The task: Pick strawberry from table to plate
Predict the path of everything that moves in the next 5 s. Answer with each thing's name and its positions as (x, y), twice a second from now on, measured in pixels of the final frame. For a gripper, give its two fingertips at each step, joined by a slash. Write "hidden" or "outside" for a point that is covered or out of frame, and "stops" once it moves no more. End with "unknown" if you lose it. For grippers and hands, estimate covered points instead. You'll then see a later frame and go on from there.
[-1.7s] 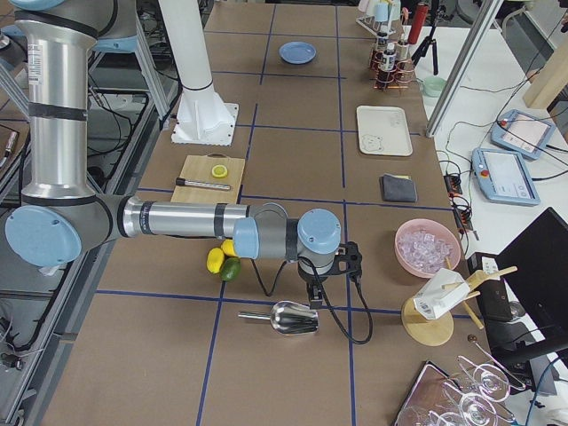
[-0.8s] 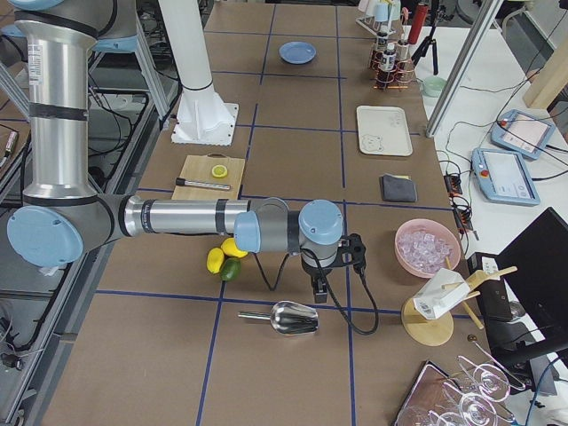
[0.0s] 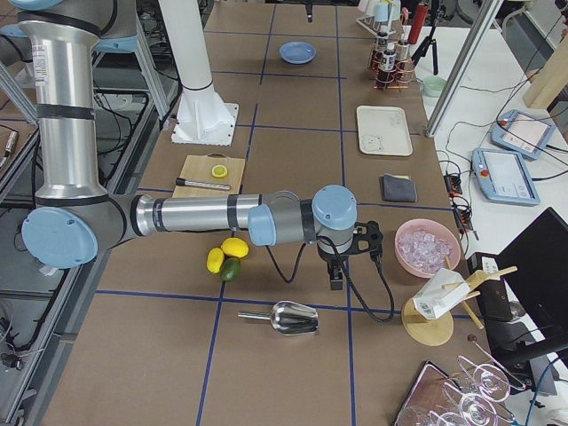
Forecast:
blue plate: (297, 52) (297, 52) (297, 52) (297, 52) (298, 52) (299, 52) (302, 53) (307, 54) (311, 55) (312, 72) (312, 91)
robot's left gripper: (310, 19)/(309, 24) (304, 29)/(304, 34) (301, 38)/(301, 43) (299, 43)/(299, 47) (298, 45)/(299, 47) (298, 45)/(298, 47) (296, 46)/(296, 47) (295, 42)/(295, 42) (307, 50)/(307, 50) (317, 62)/(317, 62) (305, 92)/(305, 92)
robot's right gripper: (332, 251)/(335, 283) (334, 247)/(336, 278) (334, 243)/(337, 274) (334, 241)/(337, 273) (334, 241)/(337, 273) (334, 240)/(337, 272) (334, 240)/(337, 271) (334, 238)/(337, 269) (336, 233)/(337, 264) (336, 228)/(337, 259) (336, 225)/(336, 256)

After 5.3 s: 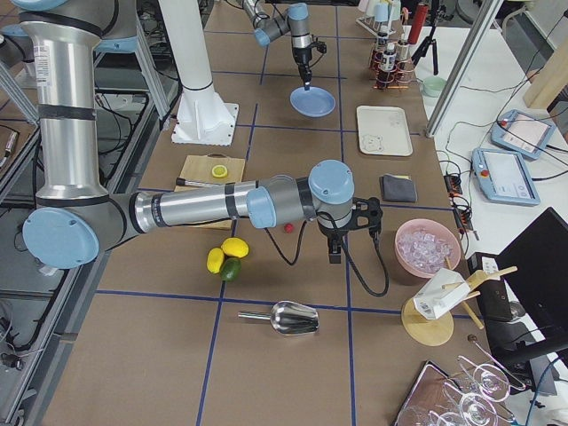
blue plate: (312, 101) (299, 119) (297, 122) stops
robot's left gripper: (296, 102)/(296, 103) (290, 109)/(291, 110) (292, 100)/(296, 105) (307, 76)/(311, 83) (317, 59)/(321, 68) stops
robot's right gripper: (335, 220)/(335, 250) (334, 212)/(333, 242) (329, 199)/(328, 226) (319, 193)/(317, 217) (300, 202)/(299, 224) (291, 212)/(290, 232) (289, 218)/(288, 238) (292, 216)/(292, 233) (292, 219)/(291, 233) (290, 222)/(290, 235) (290, 224)/(290, 231)

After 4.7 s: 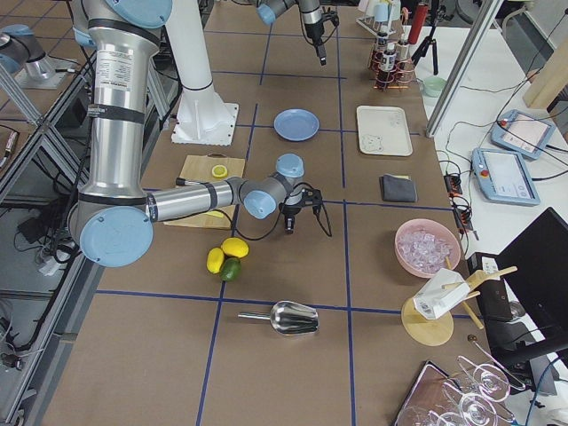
red strawberry: (288, 228) hidden hidden hidden hidden hidden (299, 122) stops
robot's left gripper: (318, 58)/(322, 67) (318, 57)/(322, 65) (324, 50)/(326, 60) (333, 33)/(332, 44) (338, 17)/(335, 29) (339, 10)/(336, 22) stops
robot's right gripper: (290, 223)/(290, 234) (291, 217)/(291, 224) (301, 184)/(301, 191) (308, 132)/(308, 137) (302, 121)/(303, 126) (300, 119)/(301, 123) (299, 122)/(300, 126) (300, 122)/(301, 126) (299, 124)/(300, 128) (298, 124)/(299, 130) (299, 112)/(301, 124)

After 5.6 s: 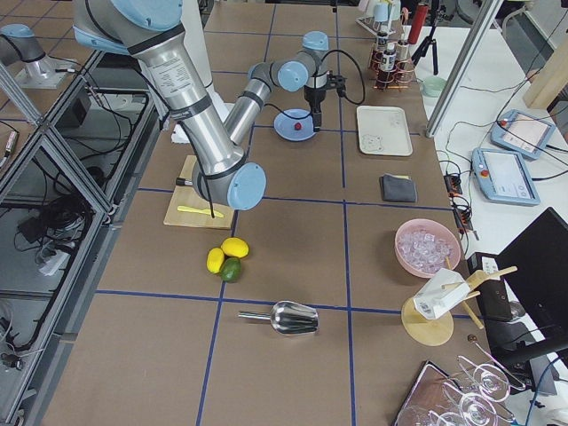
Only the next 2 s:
robot's left gripper: (337, 5)/(333, 15) outside/(324, 3) outside/(318, 2) stops
robot's right gripper: (312, 117)/(315, 131) (334, 158)/(342, 178) (344, 223)/(352, 251) (333, 270)/(338, 302) (324, 281)/(327, 314)

